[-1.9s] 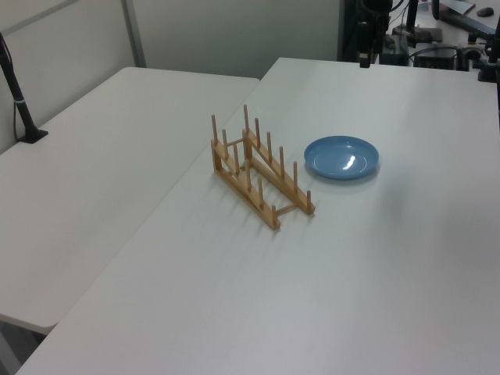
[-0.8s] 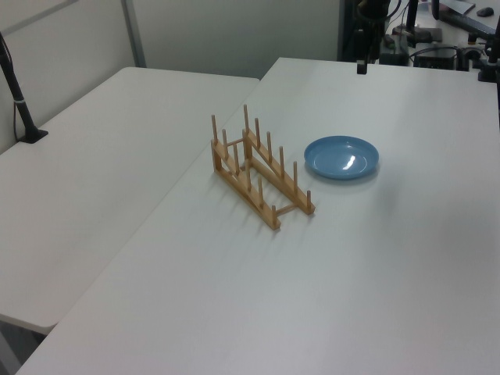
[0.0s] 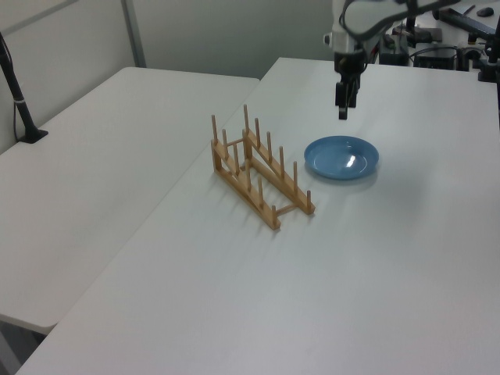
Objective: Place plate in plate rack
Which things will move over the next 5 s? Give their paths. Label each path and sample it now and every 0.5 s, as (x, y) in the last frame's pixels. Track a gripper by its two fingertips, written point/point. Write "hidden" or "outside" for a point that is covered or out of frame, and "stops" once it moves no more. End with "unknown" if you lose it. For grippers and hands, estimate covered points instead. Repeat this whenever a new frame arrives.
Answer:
blue plate: (341, 157) (341, 157) (341, 157) (339, 150) (325, 154) (330, 133) (325, 103) (297, 66) (271, 64) (258, 64) (254, 78)
gripper: (353, 107)/(344, 118) (349, 127)/(341, 137) (346, 132)/(340, 139) (340, 141)/(338, 144) (336, 141)/(335, 142) (337, 124)/(337, 125) (327, 75)/(327, 76) (302, 34)/(302, 35) (276, 30)/(276, 32) (269, 25)/(268, 26) (263, 38)/(263, 40)

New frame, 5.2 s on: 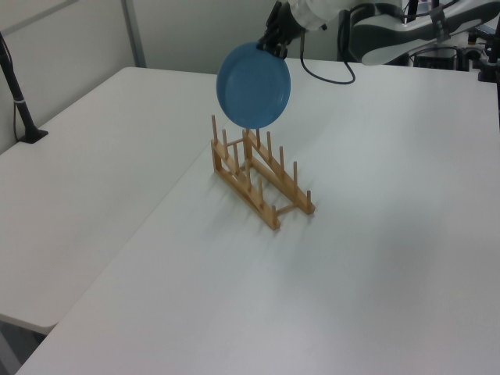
blue plate: (253, 85) (256, 94) (252, 90) (250, 96) (247, 105) (244, 112) (248, 125) (245, 128) stops
gripper: (260, 45)/(260, 47) (260, 54)/(260, 56) (258, 49)/(258, 51) (256, 53)/(256, 55) (252, 64)/(252, 66) (250, 71)/(250, 73) (249, 70)/(249, 84) (252, 60)/(243, 92) (267, 84)/(244, 97) (332, 83)/(312, 94) (362, 73)/(343, 86)

